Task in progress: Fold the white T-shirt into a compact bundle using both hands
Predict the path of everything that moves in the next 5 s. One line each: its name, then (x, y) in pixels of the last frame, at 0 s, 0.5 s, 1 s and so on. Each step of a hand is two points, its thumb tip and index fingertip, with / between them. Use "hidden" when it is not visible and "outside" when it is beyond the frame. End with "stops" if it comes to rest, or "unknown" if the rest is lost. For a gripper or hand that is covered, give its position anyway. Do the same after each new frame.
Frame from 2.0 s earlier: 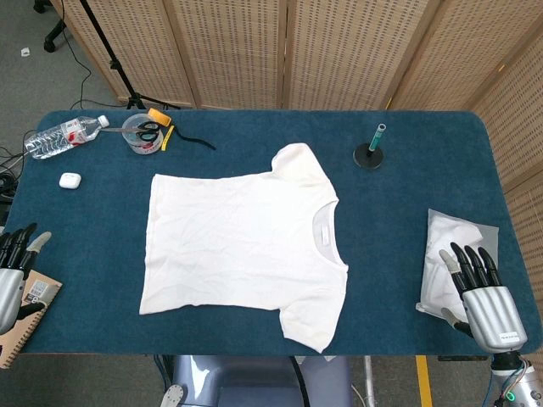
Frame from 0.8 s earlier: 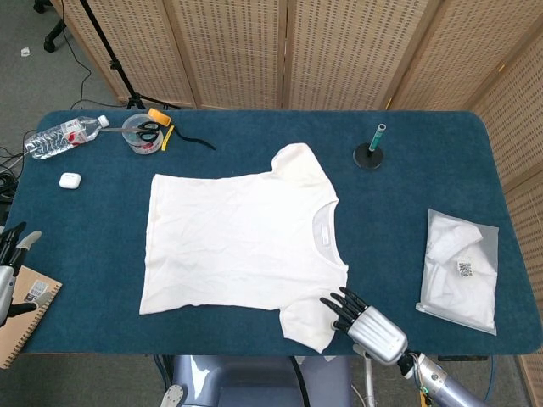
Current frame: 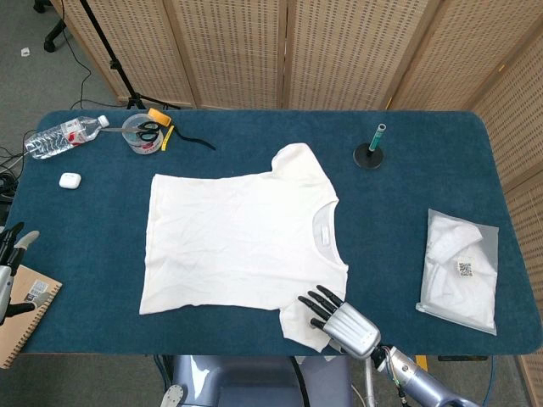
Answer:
white T-shirt: (250, 242) (250, 242) (250, 242) (250, 242) (250, 242) (250, 242) (250, 242) (251, 243) (250, 248) (246, 271) (244, 291)
left robot hand: (48, 294)/(38, 232) (48, 294)/(38, 232) (79, 304)/(81, 244) (126, 324)/(144, 285) (142, 316)/(158, 287) (147, 316)/(162, 290) (149, 311)/(160, 294) (146, 299)/(154, 295) (142, 306)/(151, 308) (133, 332)/(143, 336) (131, 352)/(140, 356)
right robot hand: (330, 342)/(311, 326) (327, 339)/(312, 328) (327, 340)/(313, 330) (326, 342)/(314, 332) (330, 339)/(318, 331) (334, 338)/(322, 330) (336, 338)/(325, 330) (337, 339)/(326, 331) (337, 346)/(326, 339) (339, 373)/(325, 368) (341, 399)/(327, 393)

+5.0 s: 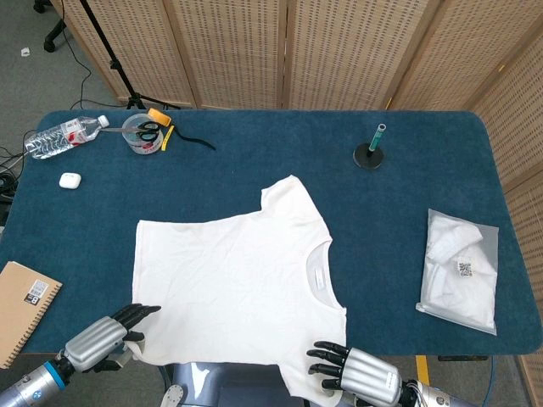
white T-shirt: (244, 291) (243, 273) (243, 254) (240, 246) (238, 244) (238, 243) stops
left robot hand: (131, 352)/(140, 356) (132, 307)/(142, 310) (132, 258)/(139, 256) (132, 239)/(138, 235) (132, 232)/(138, 224) (131, 229)/(136, 209) (112, 220)/(112, 182) (87, 223)/(85, 184) (82, 223)/(79, 184) (78, 223)/(75, 184) (86, 231)/(86, 192)
right robot hand: (341, 399)/(327, 393) (341, 347)/(329, 338) (325, 276)/(310, 264) (314, 242)/(304, 230) (313, 231)/(304, 221) (312, 226)/(304, 216) (308, 215)/(301, 206) (298, 200)/(292, 191) (292, 196)/(284, 173) (297, 194)/(284, 145) (312, 197)/(302, 142)

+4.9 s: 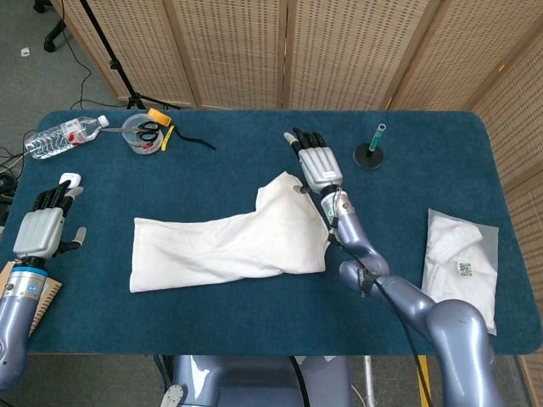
white T-shirt: (238, 239) (238, 239) (238, 239) (238, 239) (238, 239) (238, 239) (238, 239) (237, 239) (224, 237) (182, 232) (146, 229)
left robot hand: (83, 228)/(82, 189) (96, 242)/(101, 204) (118, 239)/(124, 204) (135, 229)/(139, 208) (142, 228)/(145, 210) (141, 230)/(144, 215) (143, 232)/(143, 218) (140, 233)/(141, 222) (121, 231)/(123, 221) (72, 225)/(74, 214) (39, 222)/(42, 209)
right robot hand: (295, 188)/(285, 134) (378, 231)/(369, 172) (420, 266)/(424, 206) stops

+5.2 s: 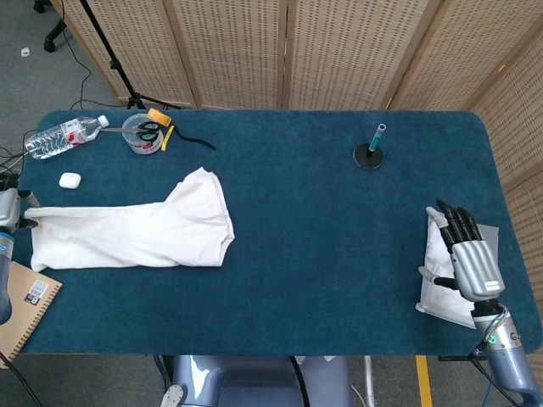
white T-shirt: (139, 229) (161, 228) (178, 226) (184, 226) stops
left robot hand: (36, 221)/(38, 208) (106, 217)/(110, 199) (166, 211)/(170, 196) (187, 208)/(190, 195) (204, 211)/(207, 193) (208, 214)/(216, 170) (175, 210)/(183, 163) (145, 221)/(156, 187) (147, 227)/(159, 203) (151, 228)/(163, 207) (153, 227)/(164, 210)
right robot hand: (419, 268)/(427, 208) (423, 267)/(432, 206) (427, 265)/(439, 203) (429, 262)/(443, 201) (430, 260)/(446, 200) (429, 261)/(444, 201) (426, 265)/(438, 204) stops

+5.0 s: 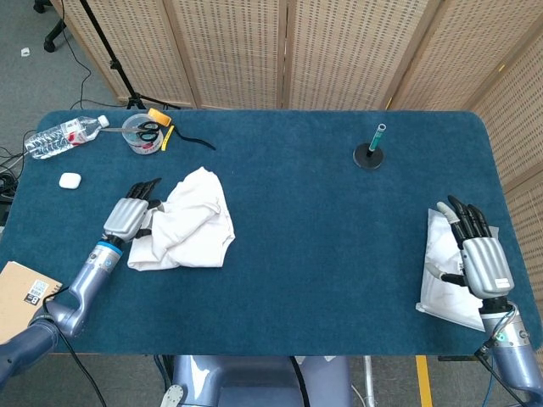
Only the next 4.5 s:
left robot hand: (153, 227)/(164, 210) (170, 231)/(183, 217) (204, 240)/(216, 232) (204, 236)/(223, 203) (195, 233)/(211, 195) (203, 237)/(221, 199) (221, 239)/(240, 205) (225, 247)/(246, 212) (222, 245)/(239, 203) (160, 237)/(162, 183)

